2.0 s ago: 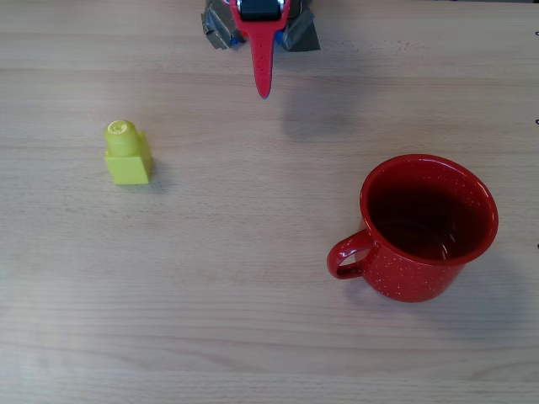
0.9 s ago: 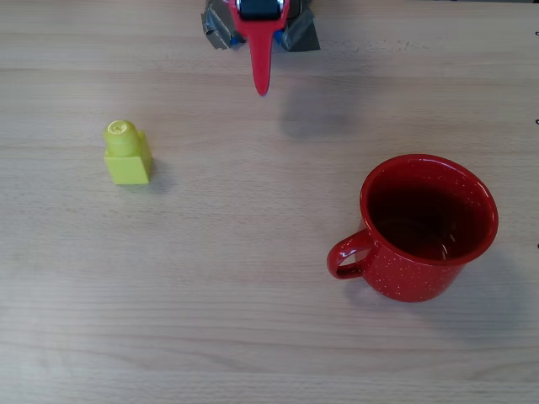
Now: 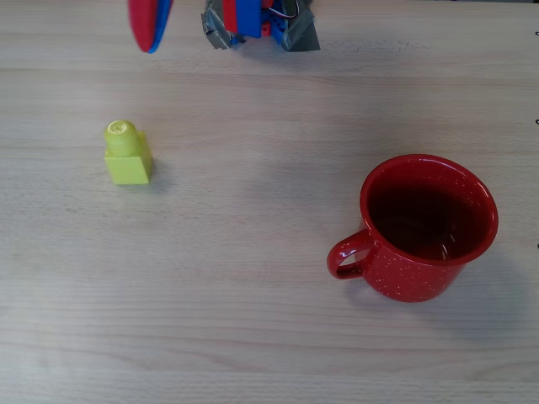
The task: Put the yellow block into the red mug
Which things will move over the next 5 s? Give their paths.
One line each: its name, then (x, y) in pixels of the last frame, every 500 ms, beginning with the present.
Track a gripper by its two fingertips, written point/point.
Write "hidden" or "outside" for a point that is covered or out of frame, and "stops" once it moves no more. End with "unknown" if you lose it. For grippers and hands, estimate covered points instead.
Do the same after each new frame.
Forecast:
yellow block: (128, 154) (128, 154) (128, 154) (128, 154) (128, 154) (128, 154) (128, 154) (126, 146) (122, 128) (147, 96) (284, 49)
red and blue gripper: (146, 50)/(151, 51) (110, 49)/(116, 46) (111, 101)/(121, 57) (108, 157)/(124, 99) (130, 192)/(146, 130) (129, 207)/(145, 143) (132, 196)/(137, 151) (131, 180)/(135, 145) (125, 165)/(132, 129) (144, 138)/(155, 99) (290, 96)/(287, 60)

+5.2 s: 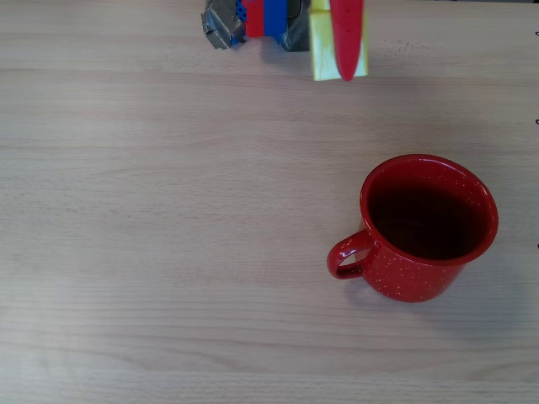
yellow block: (339, 30) (405, 92) (421, 150) (426, 176) (421, 200) (410, 247) stops
red and blue gripper: (348, 79)/(340, 44) (420, 138)/(406, 102) (437, 193)/(420, 154) (442, 218)/(423, 180) (443, 230)/(421, 190) (447, 232)/(422, 191) (410, 191)/(405, 187) (319, 173)/(315, 168) (196, 131)/(200, 133) (217, 78)/(220, 81) (253, 59)/(254, 62)

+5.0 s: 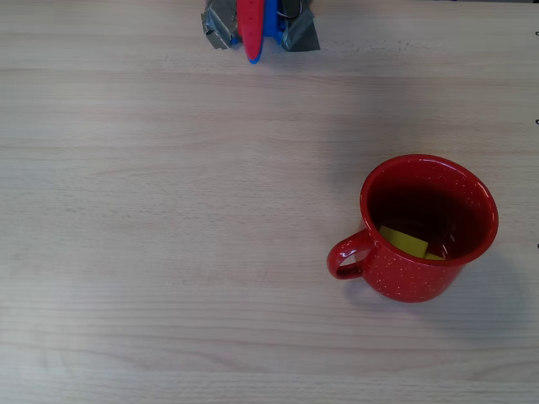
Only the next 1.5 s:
red and blue gripper: (253, 59)/(254, 62) (260, 82)/(261, 85) (259, 97)/(260, 99) (253, 98)/(256, 99)

